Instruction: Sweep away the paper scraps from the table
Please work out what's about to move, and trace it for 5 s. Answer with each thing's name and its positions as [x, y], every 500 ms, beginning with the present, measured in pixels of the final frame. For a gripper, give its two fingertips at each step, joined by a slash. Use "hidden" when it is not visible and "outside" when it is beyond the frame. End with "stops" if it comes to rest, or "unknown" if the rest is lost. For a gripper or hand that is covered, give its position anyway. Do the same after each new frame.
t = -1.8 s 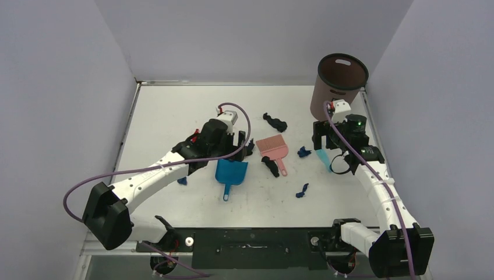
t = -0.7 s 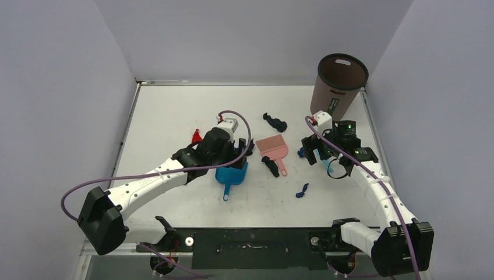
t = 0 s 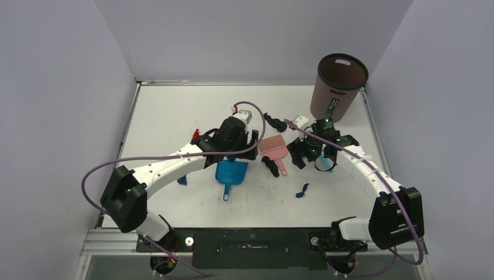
pink hand brush: [273, 151] [273, 151] [273, 151] [273, 151] [273, 151] [273, 151] [272, 150] [271, 147] [270, 141] [269, 135] [258, 138]
robot's left gripper: [240, 149]/[257, 152] [218, 155]/[236, 152] [208, 151]/[227, 147] [209, 151]/[227, 147] [210, 152]/[228, 148] [210, 151]/[228, 147] [214, 152]/[231, 148] [235, 145]/[250, 141] [251, 132]/[264, 128] [265, 133]/[268, 131] [256, 137]/[256, 137]
robot's right gripper: [293, 163]/[306, 150] [279, 168]/[287, 159] [278, 170]/[285, 162] [279, 171]/[289, 160] [280, 169]/[288, 161] [281, 167]/[287, 160] [284, 166]/[285, 165] [289, 151]/[291, 149] [281, 150]/[283, 148] [280, 156]/[282, 154] [285, 153]/[293, 145]

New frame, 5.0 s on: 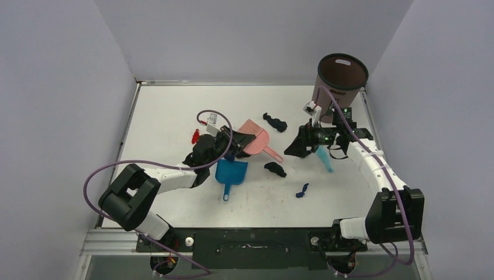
pink hand brush: [257, 138] [260, 134] [265, 130] [270, 145] [269, 159] [263, 163] [266, 171] [268, 171] [283, 142] [290, 144] [294, 145]
robot's left gripper: [255, 136]/[255, 136] [257, 128]/[257, 127] [261, 131]/[261, 129] [237, 135]/[248, 135] [251, 150]/[260, 163] [253, 152]/[258, 159] [261, 164]/[261, 164] [264, 164]/[264, 164] [253, 146]/[264, 153] [275, 151]/[282, 154] [293, 153]/[293, 153]
robot's right gripper: [284, 153]/[291, 146] [278, 155]/[281, 153] [279, 152]/[280, 152] [295, 155]/[295, 154] [288, 176]/[288, 176] [285, 172]/[285, 171] [282, 169]/[282, 152] [264, 168]/[264, 166] [285, 138]/[286, 138] [292, 142]/[292, 141] [295, 143]/[295, 142]

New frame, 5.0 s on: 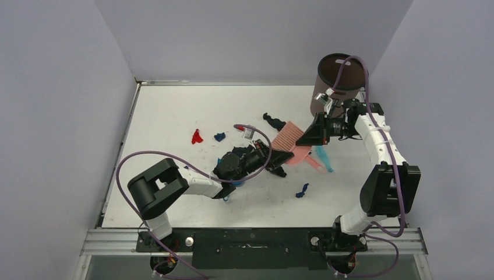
pink hand brush: [294, 145] [289, 168] [282, 181] [279, 179] [279, 174] [281, 136] [287, 129] [293, 128] [293, 133] [281, 162] [279, 176]
robot's left gripper: [293, 153]/[293, 153] [286, 168]/[286, 168] [278, 184]/[279, 184] [278, 180]/[278, 181] [274, 176]/[275, 178] [258, 153]/[268, 160] [273, 149]/[275, 150] [278, 155]/[280, 156] [282, 162]/[282, 162] [262, 181]/[263, 181] [256, 193]/[256, 193]
robot's right gripper: [295, 143]/[295, 142] [300, 155]/[303, 135] [284, 176]/[280, 154] [285, 180]/[281, 158] [282, 177]/[282, 175] [287, 141]/[287, 140] [291, 136]/[291, 136] [296, 135]/[296, 135] [297, 143]/[297, 138] [292, 174]/[289, 149] [279, 177]/[274, 160]

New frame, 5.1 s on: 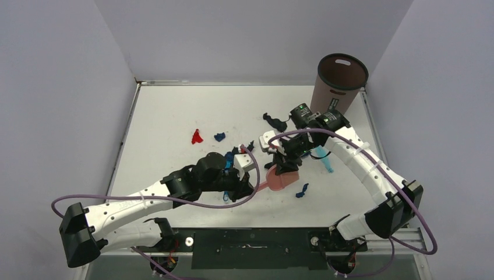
pink hand brush: [279, 178] [281, 176] [277, 180] [277, 181] [266, 175] [210, 150] [163, 148] [155, 150] hidden hidden hidden
robot's left gripper: [255, 191]/[256, 191] [247, 170]/[257, 182] [250, 171]/[253, 175] [255, 178]/[256, 180] [254, 180]/[254, 180] [199, 152]/[199, 152] [157, 159]/[157, 158] [152, 160]/[152, 160] [168, 153]/[169, 153] [160, 152]/[161, 151] [164, 152]/[165, 152]
robot's right gripper: [275, 174]/[273, 169] [278, 173]/[277, 171] [274, 174]/[274, 173] [274, 175]/[273, 174] [275, 177]/[272, 168] [252, 169]/[257, 153] [221, 199]/[226, 180] [223, 189]/[231, 170] [245, 179]/[255, 160] [239, 189]/[249, 172] [247, 180]/[259, 165]

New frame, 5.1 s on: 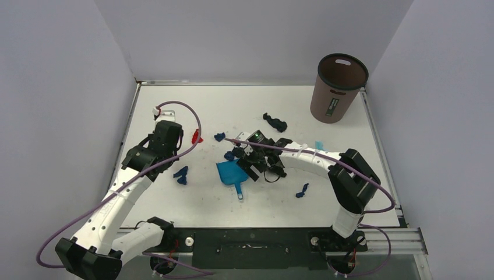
pink hand brush: hidden hidden [170, 155] [171, 155] [171, 155] [171, 155] [172, 157] [176, 160] [173, 160] [169, 160] [179, 162]
blue dustpan: [233, 176] [233, 176] [233, 173] [233, 166] [233, 166] [229, 170] [232, 173] [238, 184] stops
robot's right gripper: [251, 176]/[264, 161] [234, 196]/[241, 177] [240, 189]/[248, 171] [248, 180]/[258, 161] [250, 190]/[257, 175] [251, 183]/[252, 182] [259, 183]/[259, 181] [267, 196]/[269, 183] [268, 192]/[268, 178] [260, 194]/[260, 186] [256, 185]/[257, 182]

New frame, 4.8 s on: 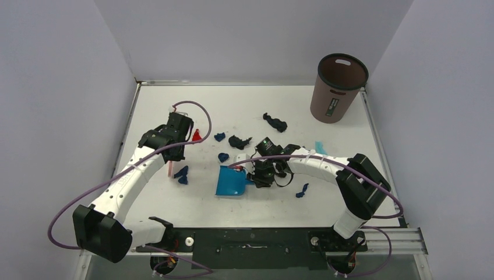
pink hand brush: [171, 162] [191, 163] [211, 164] [218, 148] [212, 128] [216, 127] [226, 132] [245, 141] [247, 133] [237, 121] [224, 129]
blue dustpan: [235, 181] [235, 182] [235, 183] [243, 177] [252, 173] [255, 166] [256, 162] [255, 162] [255, 158] [256, 150] [259, 139]
crumpled black paper scrap: [239, 142] [239, 142] [239, 142] [240, 141] [240, 140] [240, 140] [241, 142] hidden hidden [255, 137] [259, 127]
folded dark blue paper scrap: [182, 175] [203, 174] [223, 173] [240, 169] [249, 168] [253, 159] [255, 155] [258, 159] [258, 157] [259, 152] [262, 142]
round dark blue paper scrap: [223, 157] [225, 156] [228, 156] [232, 152] [235, 150] [236, 150] [237, 151] [241, 162] [237, 157] [237, 151] [240, 140]
small dark blue paper scrap: [220, 137] [220, 137] [220, 137] hidden [220, 137] [220, 137] hidden hidden hidden [233, 138] [229, 141]
robot's left gripper: [172, 156]/[173, 156] [180, 160]/[180, 160] [201, 158]/[202, 158] [217, 152]/[218, 152] [209, 123]/[210, 123] [216, 105]/[217, 105] [226, 126]/[227, 126] [243, 136]/[244, 136] [243, 127]/[244, 127] [232, 115]/[233, 115] [217, 126]/[217, 126]
robot's right gripper: [257, 187]/[257, 184] [260, 190]/[260, 187] [257, 190]/[258, 187] [267, 181]/[268, 179] [274, 183]/[275, 180] [278, 177]/[279, 174] [275, 174]/[277, 171] [275, 173]/[276, 170] [275, 170]/[276, 168] [275, 165]/[277, 163] [279, 157]/[281, 155]

